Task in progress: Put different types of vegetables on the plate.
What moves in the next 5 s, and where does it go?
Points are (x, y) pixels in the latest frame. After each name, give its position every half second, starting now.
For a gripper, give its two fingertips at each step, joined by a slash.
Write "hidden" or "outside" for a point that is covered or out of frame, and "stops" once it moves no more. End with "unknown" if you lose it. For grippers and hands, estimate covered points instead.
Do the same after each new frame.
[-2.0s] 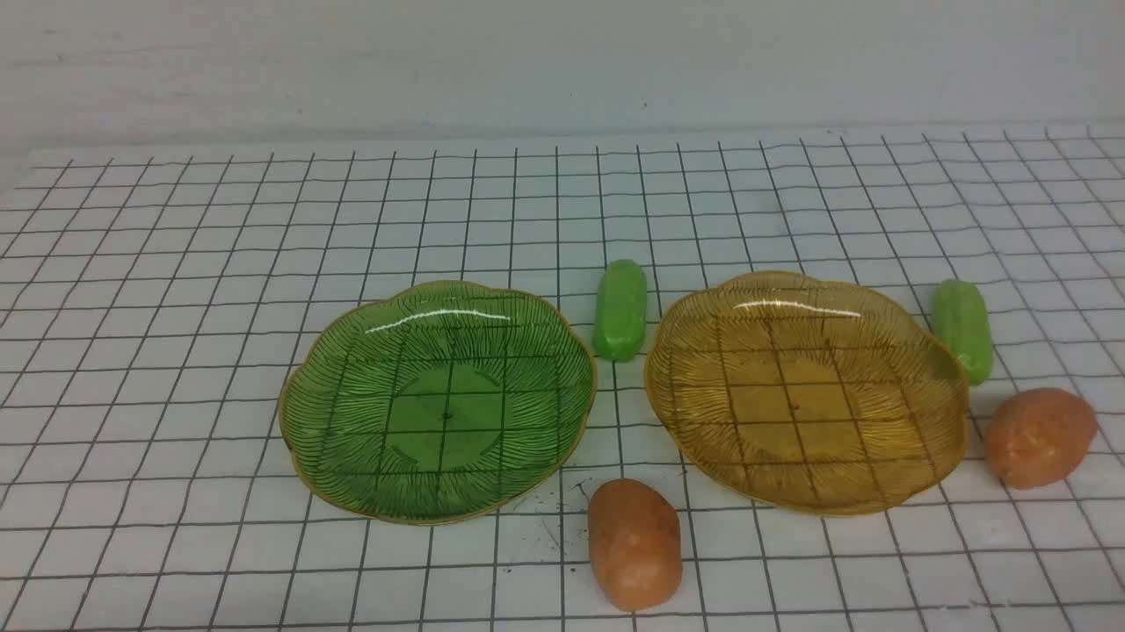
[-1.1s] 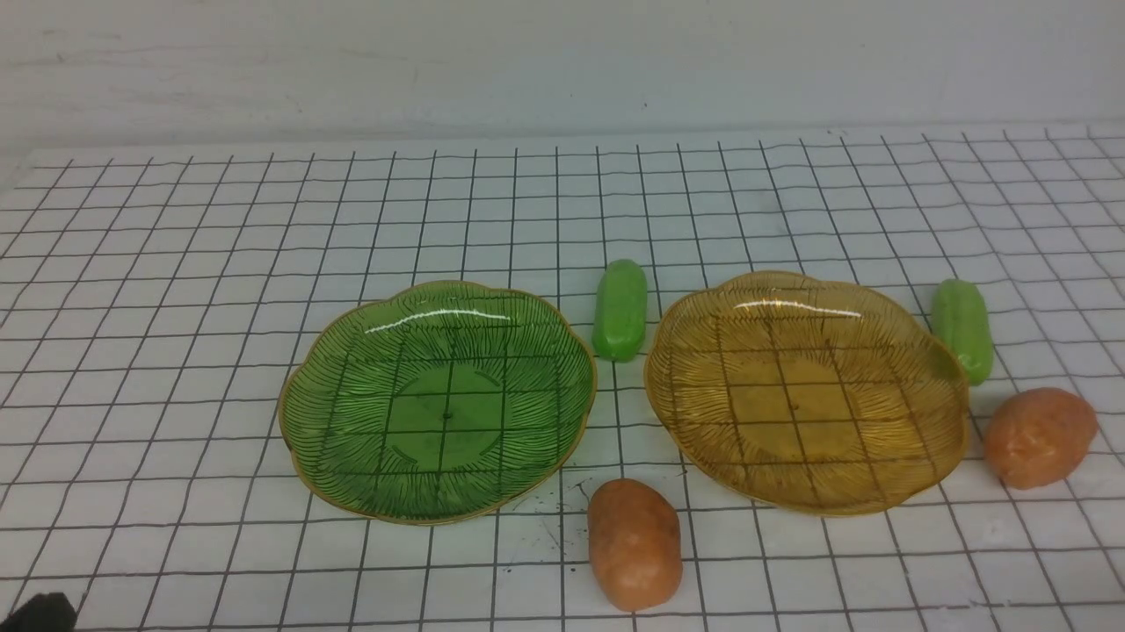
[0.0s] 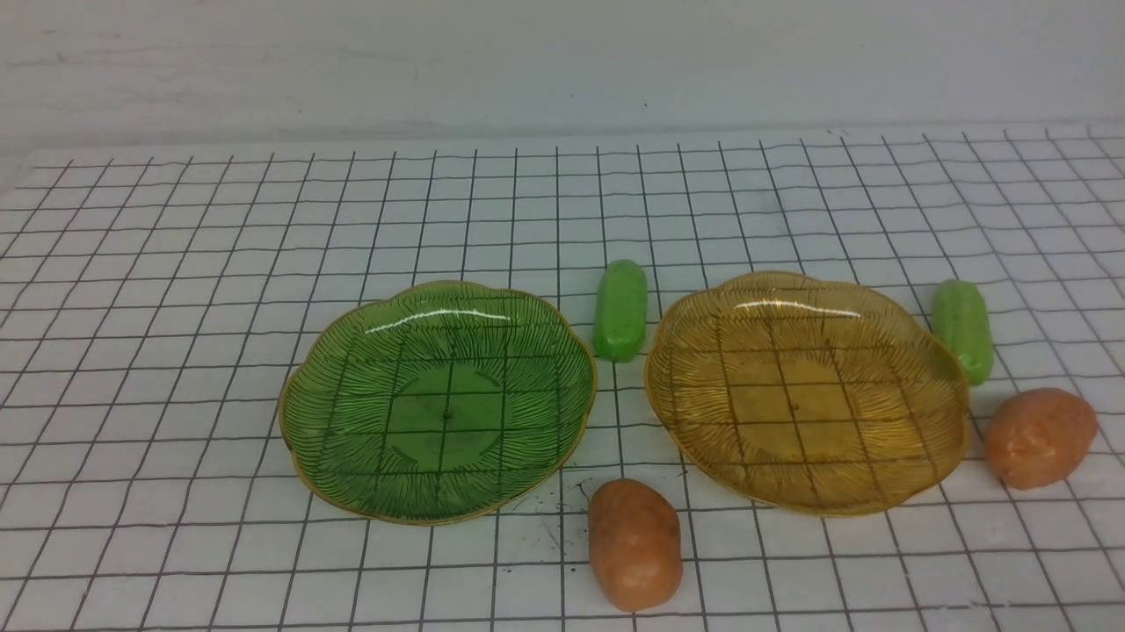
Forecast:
brown potato: (635, 542) (635, 542) (635, 542) (635, 542) (624, 551) (740, 386) (776, 395) (768, 422) (735, 428) stops
green cucumber: (621, 311) (621, 311) hidden hidden (621, 311) (621, 311) (621, 311) (621, 311) (621, 311) (621, 311) (591, 251)
robot's left gripper: outside (264, 468)/(264, 468) (592, 517)/(605, 523) (604, 525)/(704, 560) (603, 551)/(671, 578) (719, 371)/(796, 401) (736, 413)/(804, 452) (720, 277)/(762, 289) (588, 229)/(603, 230) (610, 299)/(661, 309) (604, 237)/(648, 248)
robot's right gripper: outside outside (1068, 604)/(1068, 604) (1064, 619)/(1064, 619) (1088, 628)/(1088, 628) outside outside outside outside outside (1121, 558)/(1121, 558)

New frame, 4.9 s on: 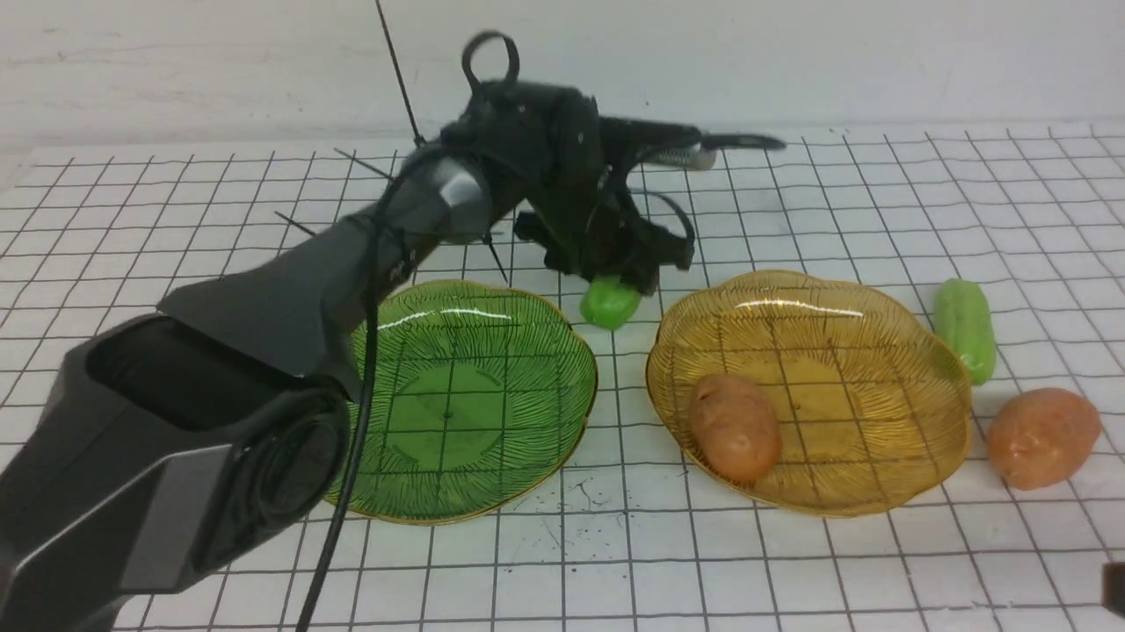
green cucumber: (617, 284) (485, 118) (350, 341) (390, 403) (404, 429) (399, 430) stops
green cucumber: (963, 330) (963, 330) (963, 330) (963, 330) (869, 344) (713, 368) (557, 392) (478, 395) (463, 395) stops
robot's left gripper: (611, 280)/(653, 289) (479, 96)/(531, 113) (346, 312)/(399, 333) (338, 369)/(390, 391) (312, 345)/(361, 364) (244, 223)/(244, 223) (141, 396)/(141, 396) (115, 465)/(115, 465) (120, 452)/(120, 452) (121, 450)/(121, 450) (113, 464)/(113, 464)
robot's right gripper: (1120, 599)/(1120, 599) outside (1051, 258)/(1073, 264) (949, 307)/(1014, 328) (970, 283)/(1014, 298) (752, 126)/(796, 141) (469, 317)/(515, 317) (509, 331)/(577, 330) (1012, 224)/(1038, 225) (1098, 368)/outside (1033, 389)/(1123, 445)

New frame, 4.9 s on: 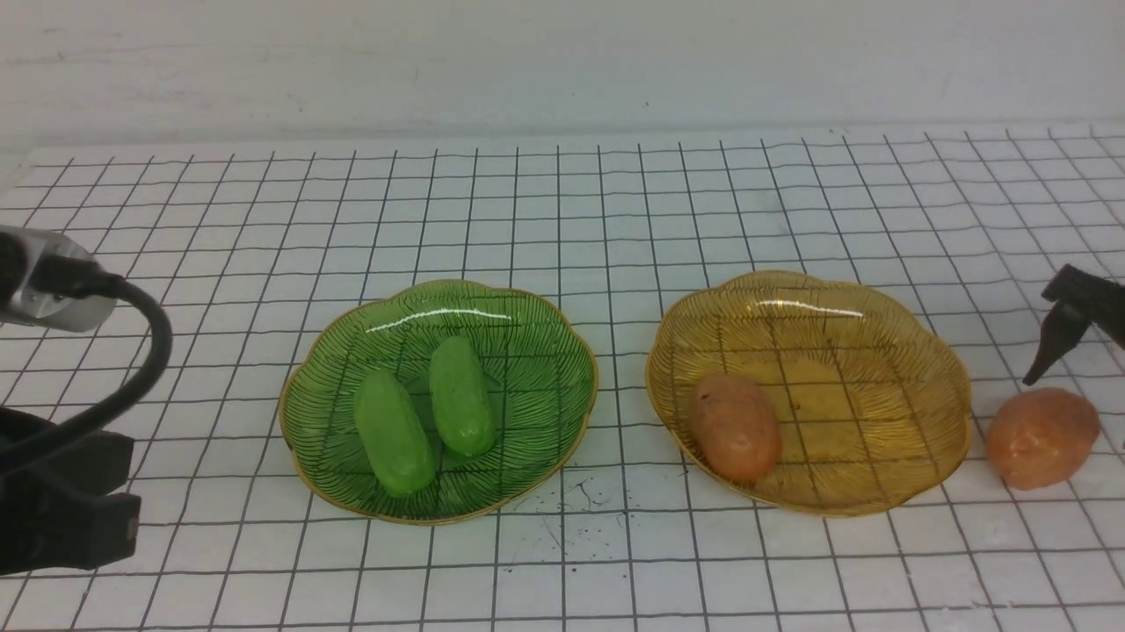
brown potato: (1041, 437) (1019, 338) (933, 281) (876, 329) (836, 368) (818, 366) (832, 374) stops
robot's left gripper: (118, 455)/(118, 455) (103, 477)/(103, 477) (95, 467)/(95, 467) (84, 472)/(84, 472) (79, 482)/(79, 482) (89, 456)/(89, 456) (106, 362)/(106, 362) outside outside (38, 520)/(38, 520) outside
robot's right gripper: (1041, 377)/outside (1034, 406)/(1101, 447) (878, 270)/(943, 286) (814, 302)/(893, 319) (973, 34)/(1008, 40) outside outside outside outside outside outside

